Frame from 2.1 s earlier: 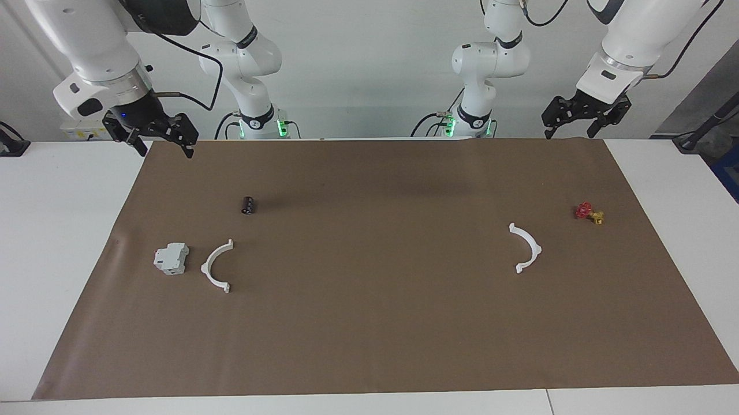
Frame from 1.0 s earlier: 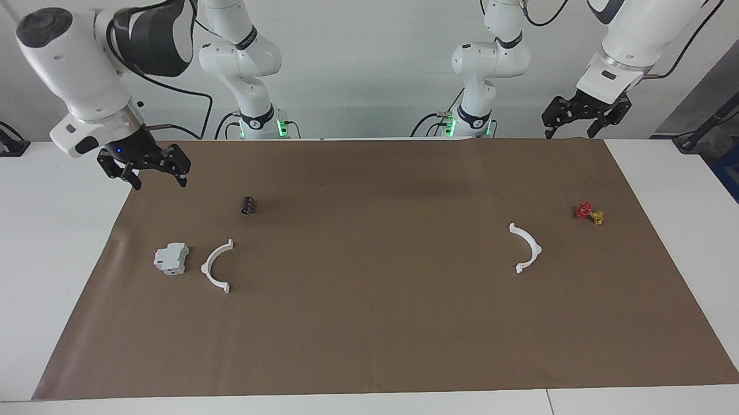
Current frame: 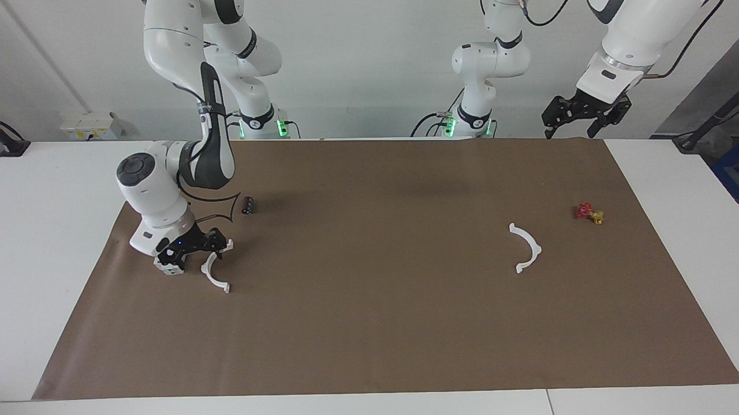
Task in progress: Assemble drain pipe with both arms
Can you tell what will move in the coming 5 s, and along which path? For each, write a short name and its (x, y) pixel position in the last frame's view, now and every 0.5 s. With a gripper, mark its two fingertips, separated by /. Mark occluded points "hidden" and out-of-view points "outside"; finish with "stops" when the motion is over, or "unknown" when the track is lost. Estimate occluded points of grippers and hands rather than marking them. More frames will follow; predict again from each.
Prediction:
white half-ring pipe clamp: (216, 266) (216, 266) (218, 265) (276, 262) (342, 251) (362, 245) (367, 243) stops
robot's left gripper: (551, 135)/(591, 133) (551, 135)/(591, 133) (550, 135)/(590, 133) (552, 135)/(592, 133) (553, 135)/(593, 134) (554, 135)/(594, 134) (554, 136)/(594, 134) (554, 136)/(594, 134) (561, 151)/(601, 148) (560, 210)/(595, 205) (530, 234)/(557, 225)
robot's right gripper: (183, 267)/(218, 258) (195, 275)/(219, 268) (208, 274)/(217, 271) (274, 268)/(283, 266) (339, 253)/(348, 251) (350, 251)/(358, 249) (355, 248)/(363, 246) (354, 248)/(366, 245) (334, 244)/(366, 238) (248, 231)/(285, 230) (179, 191)/(217, 193)

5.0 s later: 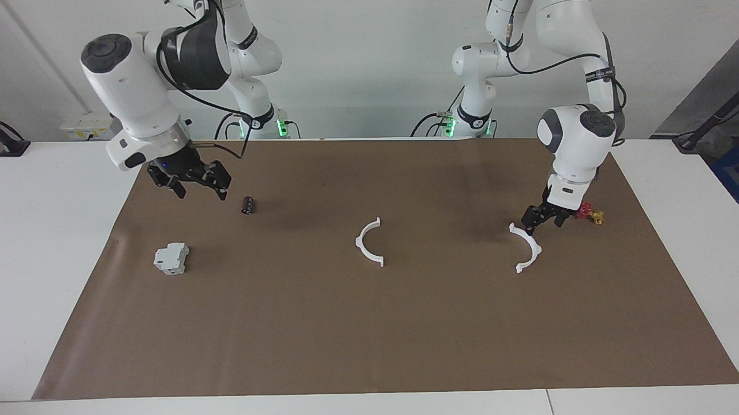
white half-ring pipe clamp: (528, 248) (528, 248) (528, 248) (528, 248) (528, 248) (528, 248) (527, 248) (525, 248) (514, 249) (472, 246) (430, 242)
robot's left gripper: (532, 234)/(559, 225) (528, 250)/(553, 239) (527, 261)/(553, 250) (524, 258)/(549, 246) (521, 254)/(547, 243) (526, 249)/(552, 239) (523, 249)/(548, 240) (531, 248)/(536, 246) (527, 249)/(532, 247) (459, 244)/(464, 242) (424, 239)/(429, 236)
robot's right gripper: (184, 196)/(222, 197) (147, 149)/(190, 152) (148, 151)/(192, 153) stops

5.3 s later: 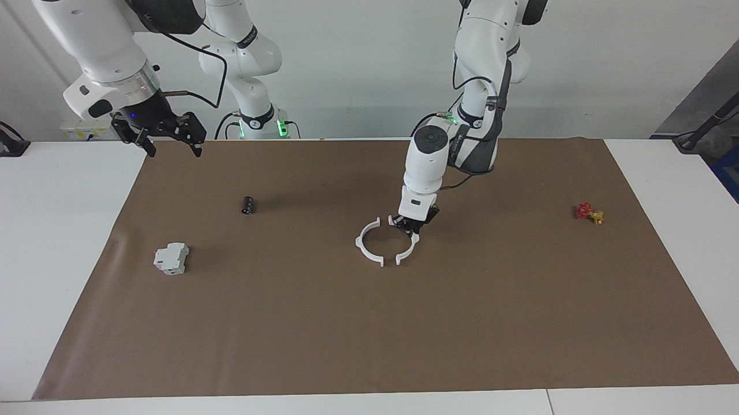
robot's left gripper: (405, 236)/(410, 234) (397, 234)/(402, 232) (397, 237)/(402, 235) (397, 237)/(402, 235) (390, 239)/(409, 231) (388, 239)/(414, 228) (455, 215)/(484, 203) (560, 177)/(593, 169) (559, 162)/(594, 157) (564, 164)/(600, 161) (560, 164)/(599, 162)

